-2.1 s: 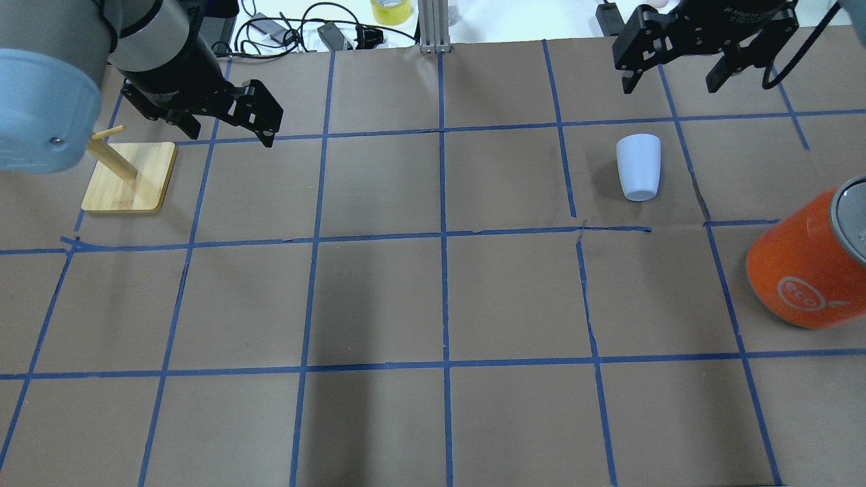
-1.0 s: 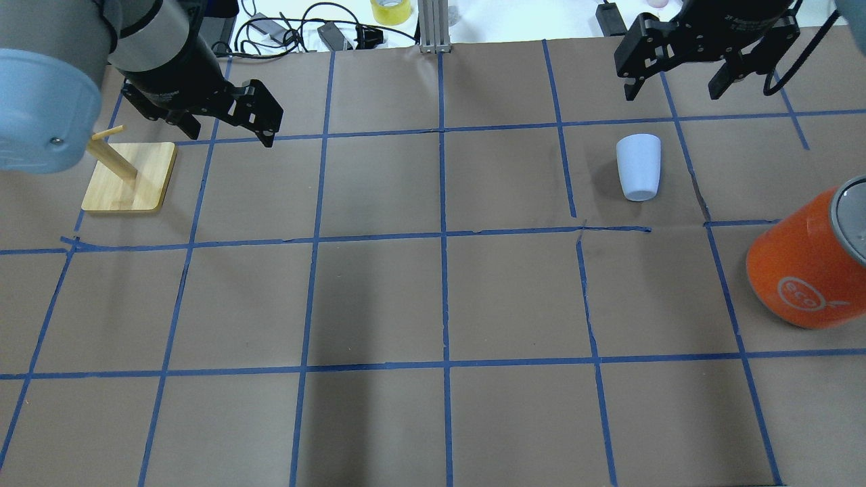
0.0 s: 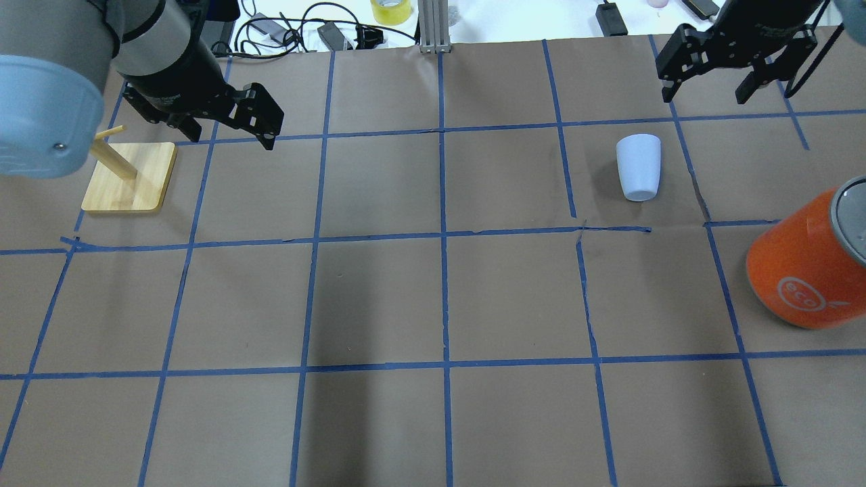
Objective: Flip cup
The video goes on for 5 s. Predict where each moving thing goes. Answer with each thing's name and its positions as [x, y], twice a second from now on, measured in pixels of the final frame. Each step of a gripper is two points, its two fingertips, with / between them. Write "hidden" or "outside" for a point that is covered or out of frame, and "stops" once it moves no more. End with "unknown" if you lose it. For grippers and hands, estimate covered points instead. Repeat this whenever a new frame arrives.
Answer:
pale blue cup: [639, 166] [639, 166] [639, 166] [640, 165] [624, 151] [518, 155] [436, 185] [413, 205] [413, 216] stops
robot's right gripper: [667, 96]/[735, 98] [645, 147]/[699, 146] [626, 170]/[673, 170] [620, 173]/[660, 173] [612, 161]/[649, 159] [506, 169]/[536, 149] [431, 202]/[443, 166] [421, 230]/[418, 193] [422, 233]/[418, 197] [423, 231]/[419, 185] [447, 196]/[452, 141]

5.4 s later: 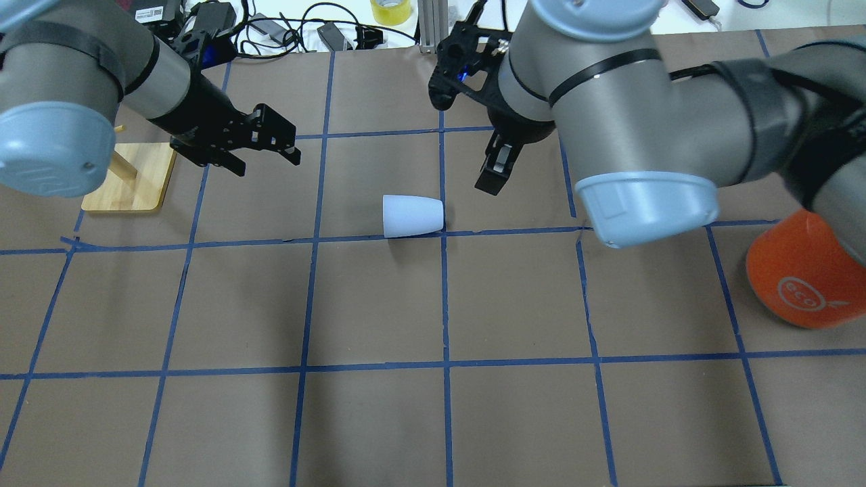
pale blue cup: [413, 216] [413, 216] [413, 216] [413, 216] [413, 216] [416, 211] [385, 186] [340, 158] [264, 143] [246, 146] [245, 154]
robot's left gripper: [248, 171]/[298, 160] [321, 187]/[354, 167] [359, 195]/[382, 170] [383, 206]/[403, 183] [396, 214]/[417, 192] [412, 200]/[419, 193] [409, 170]/[410, 169] [343, 139]/[345, 138] [269, 131]/[271, 131] [256, 141]/[258, 142] [259, 153]/[263, 153]
robot's right gripper: [492, 174]/[520, 115] [555, 155]/[616, 108] [590, 130]/[667, 101] [613, 120]/[693, 102] [620, 121]/[702, 114] [617, 125]/[699, 119] stops

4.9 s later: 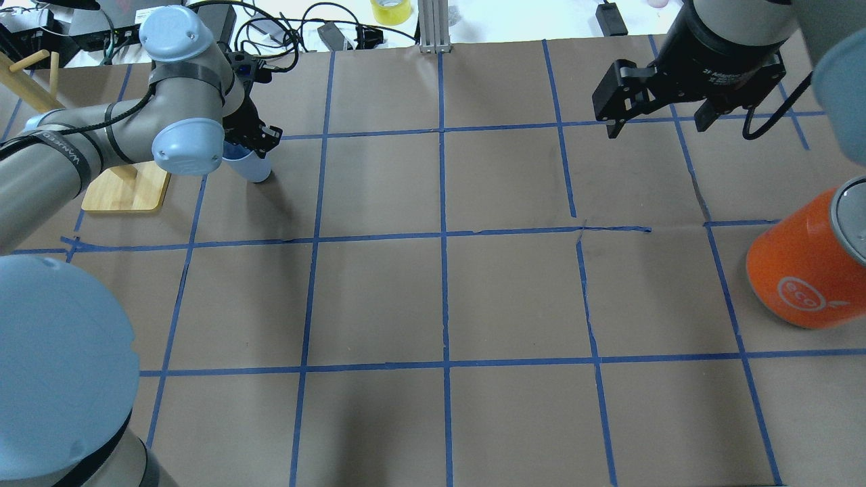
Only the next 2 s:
robot's left gripper: [260, 152]/[262, 153] [238, 146]/[271, 152] [207, 133]/[264, 139] [177, 125]/[247, 134] [167, 124]/[239, 131]

